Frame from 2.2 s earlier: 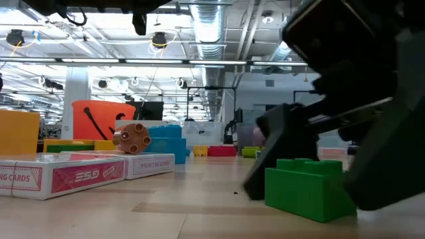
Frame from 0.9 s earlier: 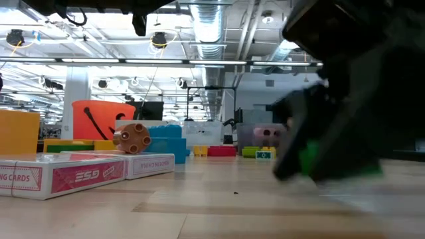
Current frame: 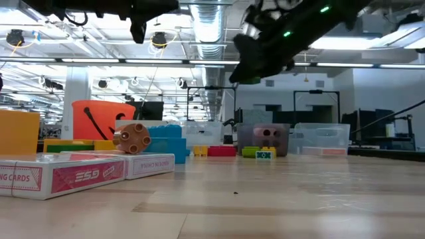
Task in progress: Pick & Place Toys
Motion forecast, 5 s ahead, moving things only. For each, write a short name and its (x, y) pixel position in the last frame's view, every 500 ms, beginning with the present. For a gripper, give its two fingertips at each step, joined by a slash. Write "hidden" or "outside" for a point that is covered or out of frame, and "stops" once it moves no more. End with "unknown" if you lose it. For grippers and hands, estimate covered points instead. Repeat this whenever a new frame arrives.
dark green brick: (250, 78) (224, 72) (215, 73) (198, 101) (200, 137) (201, 144) stops
robot's left gripper: (178, 4)/(178, 4) (178, 5)/(178, 5) (178, 5)/(178, 5) (176, 17)/(176, 17) (176, 17)/(176, 17) (175, 21)/(175, 21) (176, 22)/(176, 22) (178, 28)/(178, 26) (196, 47)/(198, 37) (196, 57)/(198, 49) (197, 55)/(199, 44)
robot's right gripper: (231, 81)/(238, 81) (209, 70)/(215, 73) (197, 63)/(202, 67) (187, 95)/(194, 98) (183, 96)/(193, 100) (174, 88)/(184, 92) (194, 128)/(206, 128) (222, 138)/(234, 132) (245, 147)/(256, 136) (288, 125)/(299, 113) (262, 126)/(263, 116)

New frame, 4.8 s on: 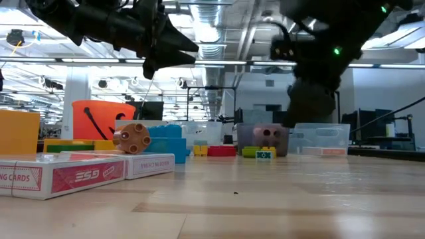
small yellow brick: (268, 152) (268, 152) (268, 152) (268, 152) (268, 152) (268, 152) (268, 152) (270, 152) (276, 153) (278, 153) (280, 153)
robot's left gripper: (196, 58)/(198, 48) (197, 55)/(199, 44) (197, 52)/(198, 39) (198, 51)/(198, 37) (198, 53)/(201, 43) (229, 100)/(237, 95) (251, 126)/(263, 124) (248, 146)/(271, 145) (236, 146)/(261, 146) (237, 148)/(259, 147) (241, 149)/(256, 149)
robot's right gripper: (282, 125)/(286, 112) (265, 137)/(264, 128) (301, 115)/(294, 110) (297, 64)/(295, 76) (298, 84)/(301, 97) (283, 90)/(292, 100) (283, 104)/(292, 112) (284, 109)/(293, 117) stops

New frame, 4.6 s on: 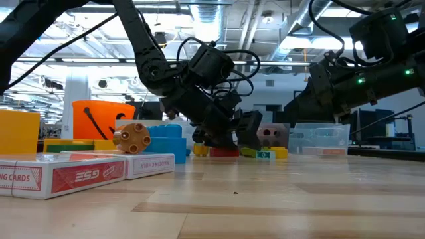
lime green brick: (251, 152) (257, 151) (263, 149) (271, 147) (290, 153) (290, 153) (290, 153) (290, 153) (290, 153) (291, 153) (286, 147)
light teal brick: (266, 155) (269, 156) (284, 154) (335, 148) hidden hidden hidden hidden hidden hidden hidden
small yellow brick: (278, 153) (280, 153) (283, 153) (287, 153) hidden hidden hidden hidden hidden hidden (287, 153)
robot's left gripper: (237, 147)/(259, 147) (244, 151)/(255, 151) (253, 155)/(261, 155) (253, 168)/(259, 168) (256, 169)/(259, 169) (235, 160)/(245, 163) (253, 140)/(263, 141) (263, 146)/(275, 148) (285, 159)/(298, 161) (298, 161)/(309, 162) (290, 150)/(295, 150)
robot's right gripper: (284, 110)/(294, 118) (284, 110)/(294, 118) (285, 112)/(295, 120) (287, 116)/(297, 124) (287, 117)/(297, 124) (289, 121)/(299, 127) stops

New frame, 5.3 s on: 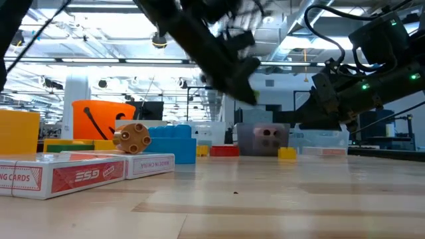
lime green brick: (246, 96) (209, 82) hidden hidden hidden hidden hidden hidden hidden hidden hidden
robot's left gripper: (247, 99)/(251, 100) (206, 86)/(211, 86) (198, 98)/(211, 98) (241, 87)/(247, 76) (260, 121)/(270, 117) (275, 150)/(288, 150) (266, 148)/(278, 149) (269, 145)/(282, 145) (271, 145)/(284, 145) (277, 159)/(291, 162) (275, 155)/(291, 157)

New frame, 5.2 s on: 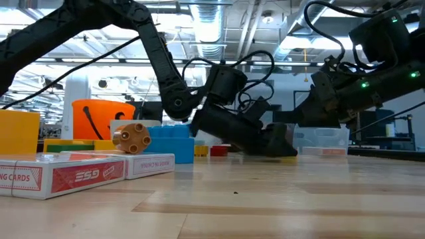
small yellow brick: (288, 153) (289, 153) hidden hidden hidden hidden hidden hidden hidden hidden (184, 143)
large blue block: (168, 145) (168, 145) (168, 145) (168, 145) (168, 145) (168, 145) (168, 145) (168, 145) (169, 139) (176, 108) (177, 80)
clear plastic bin: (319, 139) (331, 140) stops
robot's left gripper: (279, 150)/(295, 151) (290, 168)/(309, 171) (297, 174)/(308, 176) (242, 144)/(249, 148) (193, 93)/(201, 94) (190, 113)/(204, 113) (212, 114)/(220, 107) (194, 119)/(188, 120) (174, 123)/(153, 129) (165, 150)/(151, 156) (170, 78)/(171, 81)
robot's right gripper: (288, 119)/(298, 125) (286, 118)/(296, 124) (287, 120)/(297, 126) (287, 117)/(296, 124) (284, 111)/(293, 119) (283, 109)/(293, 118) (283, 109)/(293, 118) (285, 108)/(294, 117) (291, 104)/(298, 117) (292, 102)/(299, 116) (295, 116)/(303, 125)

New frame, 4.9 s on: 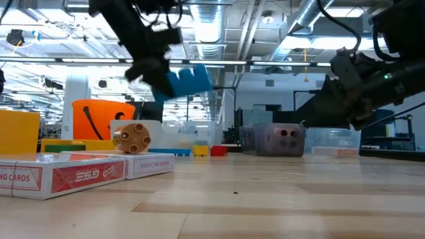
large blue block: (181, 84) (160, 65) (149, 108) hidden hidden hidden hidden hidden hidden hidden hidden
brown round brick: (132, 138) (132, 138) (132, 138) (132, 138) (132, 138) (132, 138) (132, 138) (132, 138) (132, 138) (132, 133) (173, 106)
playing card box: (120, 164) (120, 164) (120, 164) (120, 164) (120, 164) (120, 164) (120, 164) (120, 164) (120, 164) (121, 164) (135, 165)
robot's left gripper: (174, 90)/(173, 94) (154, 76)/(159, 75) (141, 117)/(147, 116) (138, 121)/(155, 117) (155, 107)/(163, 88) (162, 85)/(139, 77) (162, 87)/(122, 80) (154, 128)/(108, 129) (148, 130)/(113, 132) (132, 147)/(108, 150) (183, 112)/(174, 114)

